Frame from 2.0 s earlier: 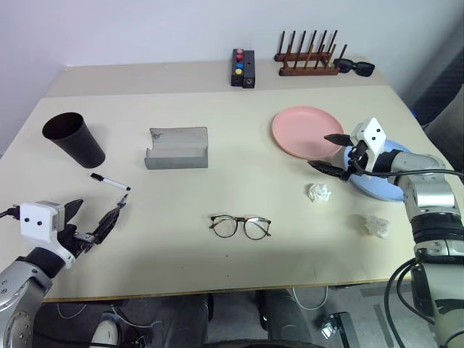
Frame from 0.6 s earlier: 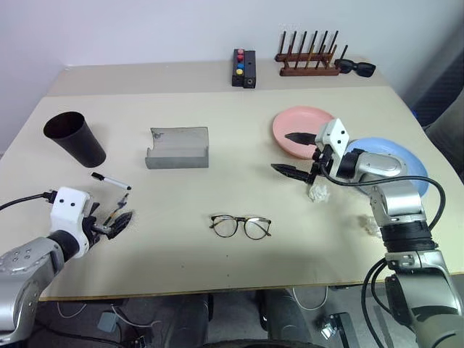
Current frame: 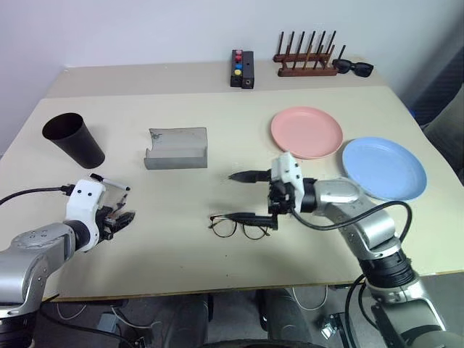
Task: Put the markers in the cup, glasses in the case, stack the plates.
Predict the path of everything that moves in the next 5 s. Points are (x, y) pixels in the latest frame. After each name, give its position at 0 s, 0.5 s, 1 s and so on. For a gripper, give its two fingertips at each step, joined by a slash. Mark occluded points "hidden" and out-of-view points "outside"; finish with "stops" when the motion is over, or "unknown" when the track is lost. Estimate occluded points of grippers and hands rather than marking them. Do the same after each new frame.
dark pen: (109, 218) (102, 220) (7, 45) (23, 68) (41, 87) hidden hidden (64, 134) stops
left gripper: (113, 208)/(136, 212) (109, 205)/(114, 206) (7, 45)/(14, 48) (21, 64)/(27, 63) (38, 82)/(44, 80) (30, 102)/(72, 92) (42, 75)/(93, 75) (58, 171)/(101, 156) (77, 184)/(112, 168) (89, 183)/(105, 175) (65, 143)/(71, 141)
right gripper: (228, 177)/(222, 216) (214, 182)/(208, 220) (205, 169)/(198, 208) (187, 136)/(171, 175) (186, 136)/(170, 173) (184, 136)/(167, 173) (184, 136)/(167, 173) (182, 139)/(167, 177) stops

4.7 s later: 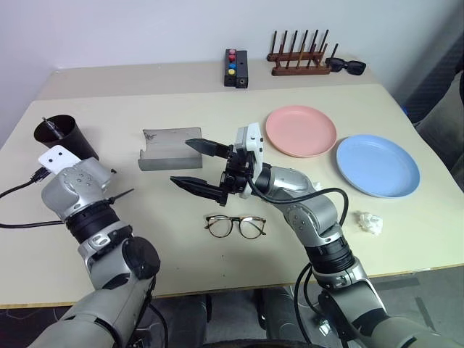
grey glasses case: (173, 149) (173, 149) (173, 149) (173, 149) (173, 149) (173, 149) (169, 150) (170, 152) (187, 170) (200, 183) (201, 183)
left gripper: (93, 182)/(100, 179) (46, 117)/(52, 116) (0, 52)/(4, 53) (18, 86)/(26, 84) (27, 99)/(41, 94) (28, 92)/(65, 85) (128, 135)/(152, 151) (158, 158)/(172, 176) (176, 182)/(184, 194) (189, 193)/(195, 207) (193, 184)/(198, 209)
right gripper: (184, 141)/(170, 178) (185, 139)/(169, 175) (185, 137)/(169, 173) (186, 135)/(170, 171) (187, 135)/(171, 171) (187, 135)/(171, 170) (188, 135)/(171, 170) (191, 135)/(173, 170) (198, 138)/(182, 173) (215, 147)/(202, 181) (244, 164)/(234, 197)

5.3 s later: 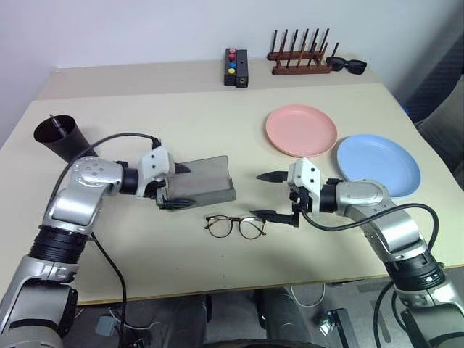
dark pen: (65, 133) (75, 130) stops
grey glasses case: (202, 183) (207, 182) (207, 182) (207, 182) (207, 182) (207, 182) (207, 183) (207, 182) (207, 182) (207, 190) (210, 196)
round-framed eyeglasses: (236, 226) (241, 226) (241, 226) (243, 225) (232, 207) (203, 165) (207, 181) (209, 187) (210, 187) hidden hidden
left gripper: (191, 171)/(196, 202) (228, 196)/(227, 235) (245, 210)/(239, 239) (248, 220)/(245, 229) (237, 204)/(235, 209) (206, 164)/(206, 168) (212, 182)/(212, 186) (210, 153)/(214, 171) (191, 141)/(192, 147) (196, 168)/(195, 172) (211, 182)/(210, 186)
right gripper: (256, 177)/(249, 212) (261, 191)/(257, 226) (276, 199)/(267, 233) (278, 195)/(268, 229) (276, 191)/(266, 225) (271, 191)/(261, 224) (270, 189)/(260, 222) (268, 190)/(257, 222) (263, 188)/(253, 221) (261, 183)/(251, 214) (275, 166)/(261, 194)

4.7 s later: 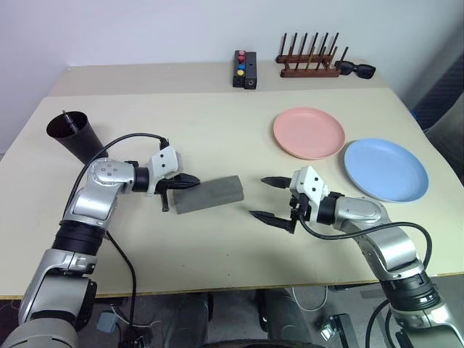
grey glasses case: (208, 194) (210, 198) (212, 200) (212, 200) (212, 200) (212, 200) (212, 200) (212, 200) (215, 201) stops
pink plate: (309, 133) (309, 133) (309, 133) (351, 136) (392, 139) (389, 168) (389, 169) (389, 169) (392, 170) (393, 171) (395, 172)
crumpled white paper ball: hidden hidden (320, 193) (320, 193) (320, 193) (320, 193) (320, 193) (329, 181) (360, 171) (371, 170) (370, 171)
left gripper: (200, 180)/(199, 183) (218, 184)/(218, 188) (234, 188)/(234, 191) (240, 184)/(240, 187) (246, 180)/(246, 183) (251, 180)/(251, 183) (251, 180)/(251, 183) (251, 181)/(251, 185) (256, 181)/(256, 184) (271, 184)/(271, 188) (279, 187)/(279, 190)
right gripper: (260, 180)/(249, 211) (286, 156)/(268, 182) (300, 144)/(289, 155) (335, 152)/(329, 160) (370, 161)/(368, 165) (358, 170)/(351, 183) (329, 177)/(315, 194) (328, 178)/(323, 184) (363, 168)/(355, 167) (389, 194)/(369, 203) (389, 216)/(375, 226)

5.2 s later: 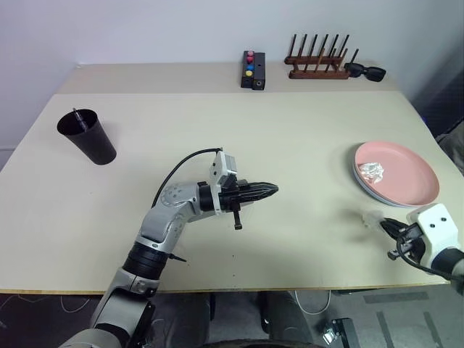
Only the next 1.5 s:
crumpled off-white wad: (374, 220) (376, 185) hidden hidden
left gripper: (278, 186)/(278, 190) (273, 185)/(273, 188) (226, 171)/(226, 174) (179, 164)/(181, 167)
right gripper: (384, 218)/(380, 223) (388, 182)/(381, 182) (360, 156)/(344, 164) (328, 150)/(310, 166)

